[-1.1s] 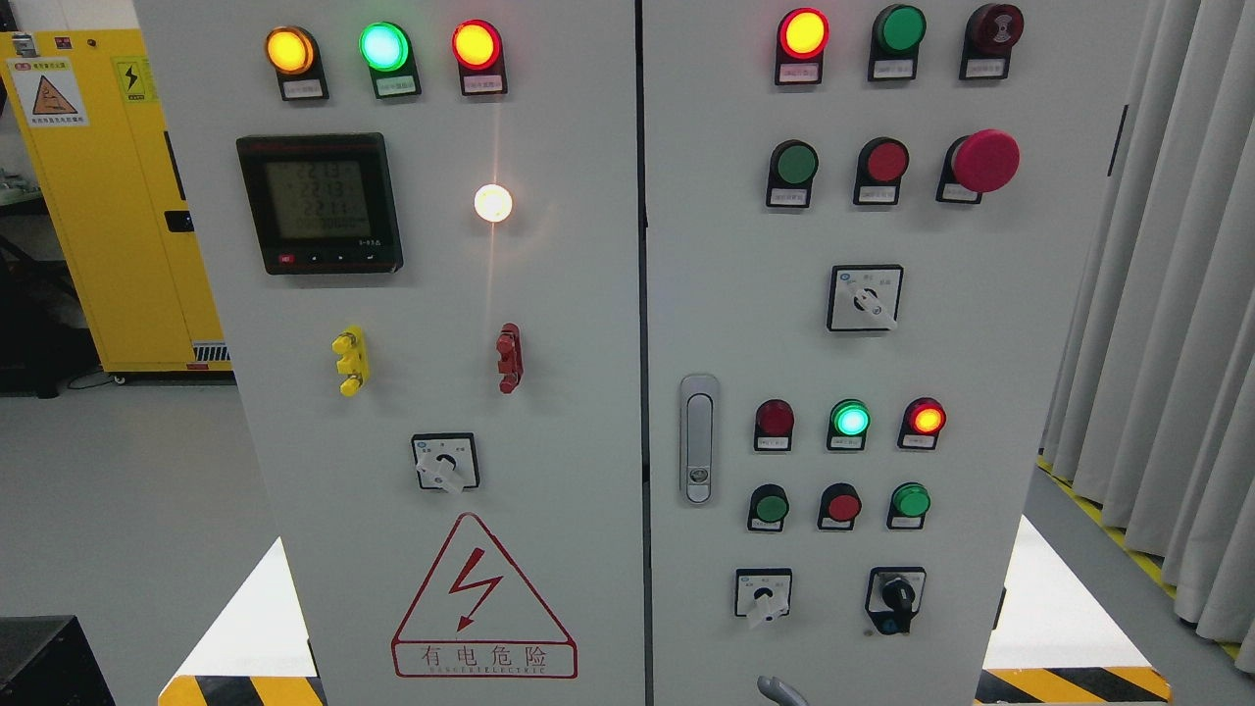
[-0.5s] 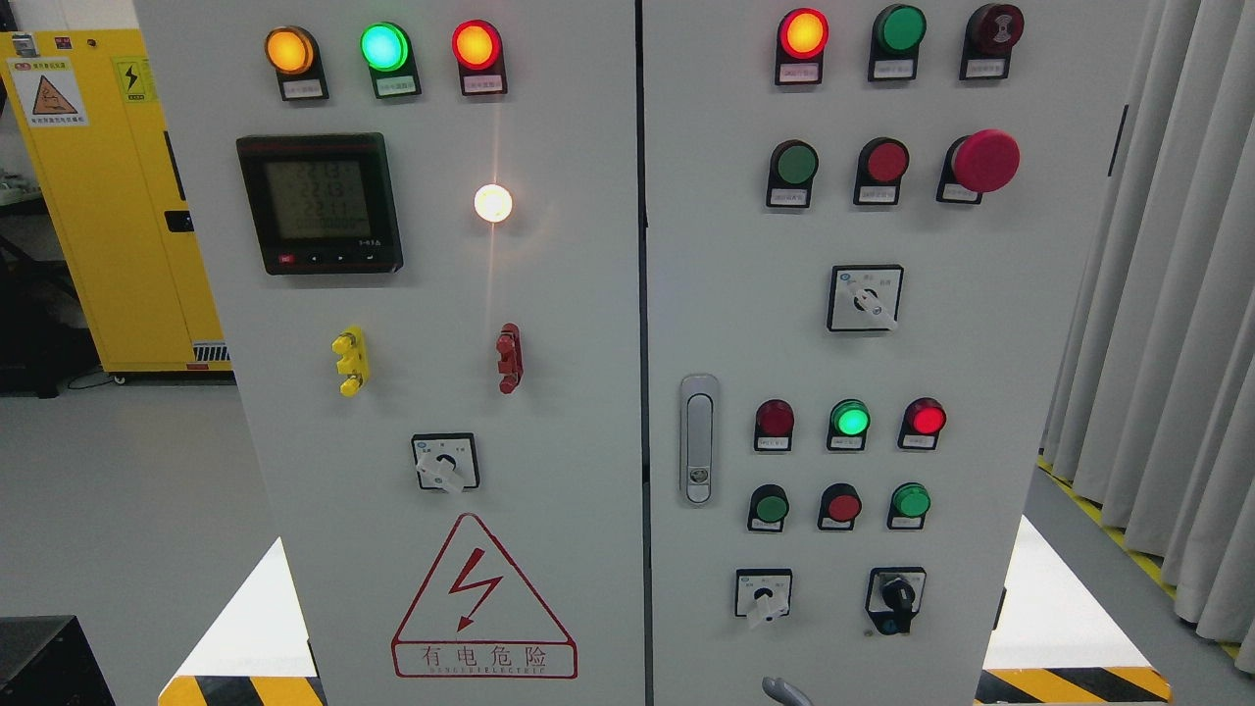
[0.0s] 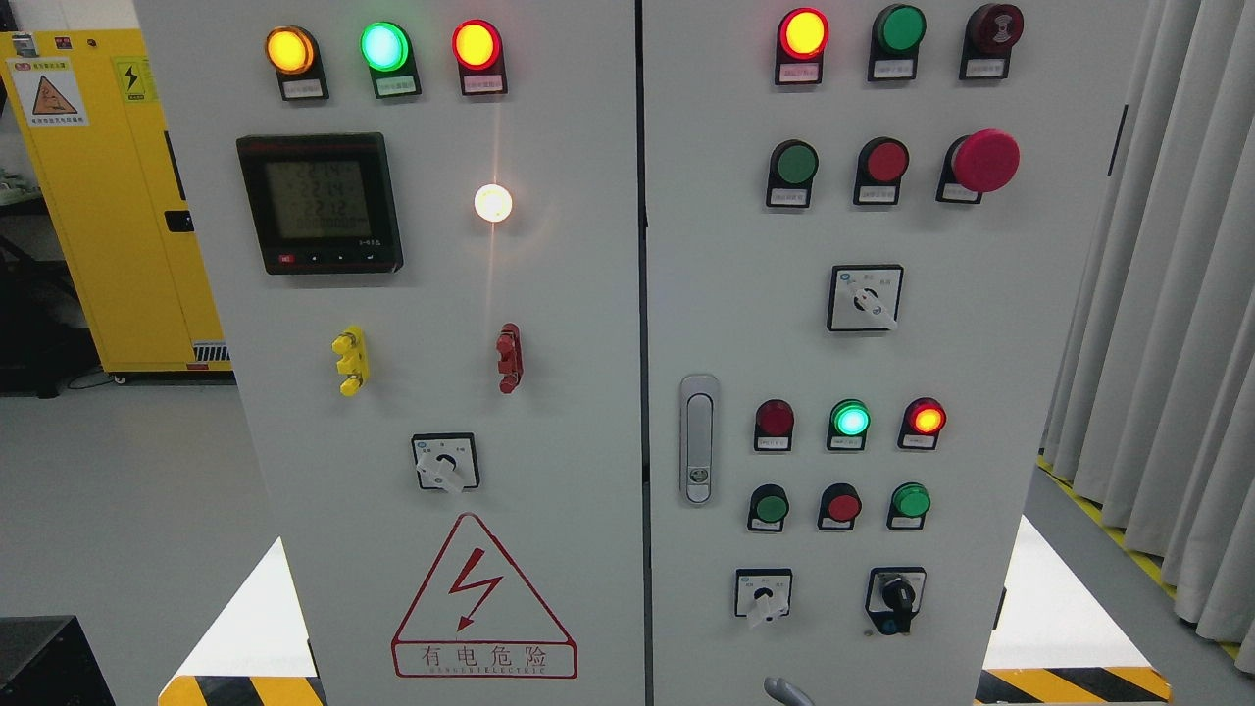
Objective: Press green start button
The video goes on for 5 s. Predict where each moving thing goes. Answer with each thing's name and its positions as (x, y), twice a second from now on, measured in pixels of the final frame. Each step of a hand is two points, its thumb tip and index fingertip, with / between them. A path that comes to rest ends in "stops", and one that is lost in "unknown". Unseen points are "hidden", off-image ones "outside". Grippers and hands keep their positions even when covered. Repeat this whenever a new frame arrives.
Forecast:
robot hand: (773, 704)/(767, 681) (769, 704)/(775, 679) (747, 704)/(767, 624) (759, 683)/(771, 574) (766, 638)/(763, 540) (764, 618)/(755, 523) (770, 608)/(764, 516) (774, 599)/(770, 508) (776, 593)/(771, 506) (780, 597)/(774, 511) (789, 598)/(785, 509)

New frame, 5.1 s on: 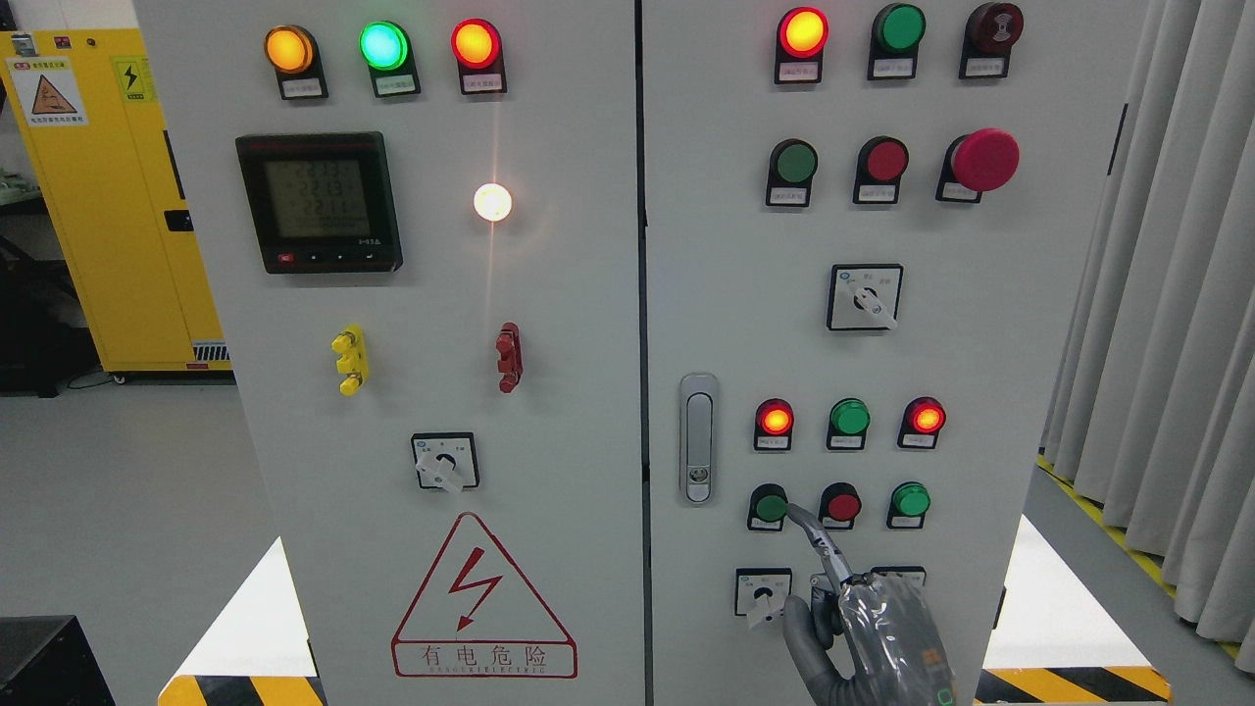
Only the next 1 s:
robot hand: (792, 598)/(788, 508) (775, 651)/(782, 549) (751, 684)/(792, 561)

